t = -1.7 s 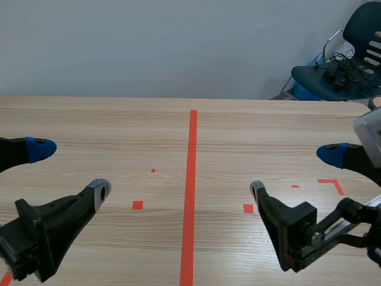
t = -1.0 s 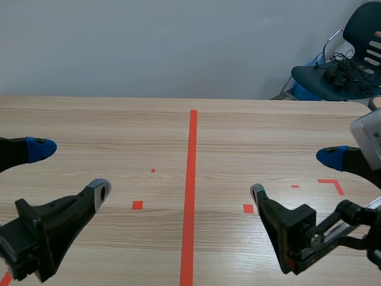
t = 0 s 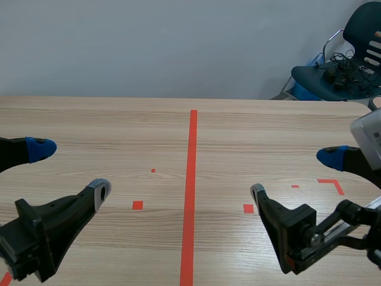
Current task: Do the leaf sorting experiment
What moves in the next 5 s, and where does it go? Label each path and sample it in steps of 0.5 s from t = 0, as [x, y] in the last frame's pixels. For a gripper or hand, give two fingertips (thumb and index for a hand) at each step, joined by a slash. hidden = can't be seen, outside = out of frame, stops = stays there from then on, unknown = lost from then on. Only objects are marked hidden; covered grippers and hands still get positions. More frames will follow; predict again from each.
white tile with compound leaf sprig: hidden hidden [161, 204] [177, 202] [177, 202] [177, 202] [177, 202] [174, 194] [134, 179] [55, 168] [24, 173]
human hand: outside outside [141, 201]/[181, 192] [158, 201]/[201, 195] outside outside outside outside outside outside outside
robot's left gripper: [56, 150]/[104, 180] [56, 150]/[104, 180] [56, 150]/[104, 180] [56, 150]/[104, 180] [59, 151]/[106, 182] [99, 188]/[135, 220] [164, 192]/[196, 223] [181, 198]/[182, 200] [141, 144]/[142, 144] [50, 162]/[51, 162] [20, 169]/[21, 168]

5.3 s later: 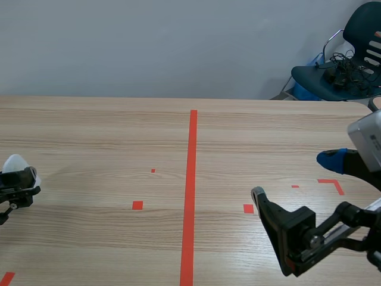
white tile with broad pointed leaf: hidden hidden hidden [175, 201] [175, 201] [175, 201] [175, 201] [175, 202] [183, 193] [258, 170] [379, 161]
robot's left gripper: [6, 174]/[30, 169] outside/[39, 100] [77, 128]/[112, 167] [74, 142]/[110, 178] [70, 141]/[108, 175] [70, 141]/[107, 174] [67, 139]/[106, 170] [69, 143]/[108, 176] stops
robot's right gripper: [253, 185]/[316, 156] [253, 185]/[316, 156] [253, 178]/[317, 152] [276, 173]/[341, 147] [276, 183]/[341, 155] [266, 189]/[316, 160] [211, 205]/[246, 175] [149, 218]/[187, 182] [169, 201]/[173, 197] [261, 140]/[266, 138] outside

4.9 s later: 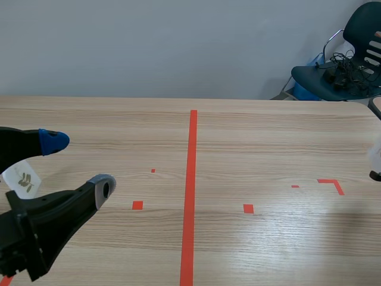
white tile with broad pointed leaf: [379, 156] [379, 181] [378, 191] [378, 191] [378, 191] [378, 191] [378, 191] [378, 191] [378, 191] [378, 191] hidden
white tile with round long-stemmed leaf: hidden [120, 252] [173, 200] [173, 200] [173, 200] [173, 200] [173, 200] [173, 200] [185, 184] [200, 165] [311, 146]
human hand: outside [109, 246]/[138, 241] [156, 197]/[193, 200] [107, 269]/[139, 262] outside outside outside outside outside outside outside
robot's right gripper: outside outside [379, 160]/outside outside [342, 137]/outside [278, 175]/[326, 144] [216, 193]/[256, 163] [164, 201]/[202, 171] [161, 206]/[174, 194] [182, 179]/[186, 176] [321, 141]/[326, 140]

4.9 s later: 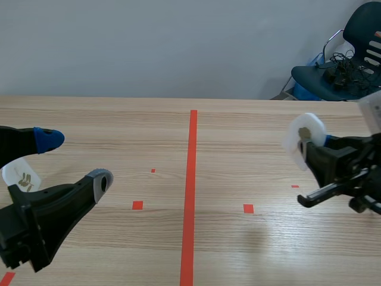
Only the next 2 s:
white tile with round long-stemmed leaf: [305, 141] [336, 165] [361, 184] [360, 187] [360, 190]
robot's right gripper: [298, 137]/[303, 136] [346, 176]/[351, 176] [367, 179]/[373, 180] [367, 138]/outside [318, 97]/outside

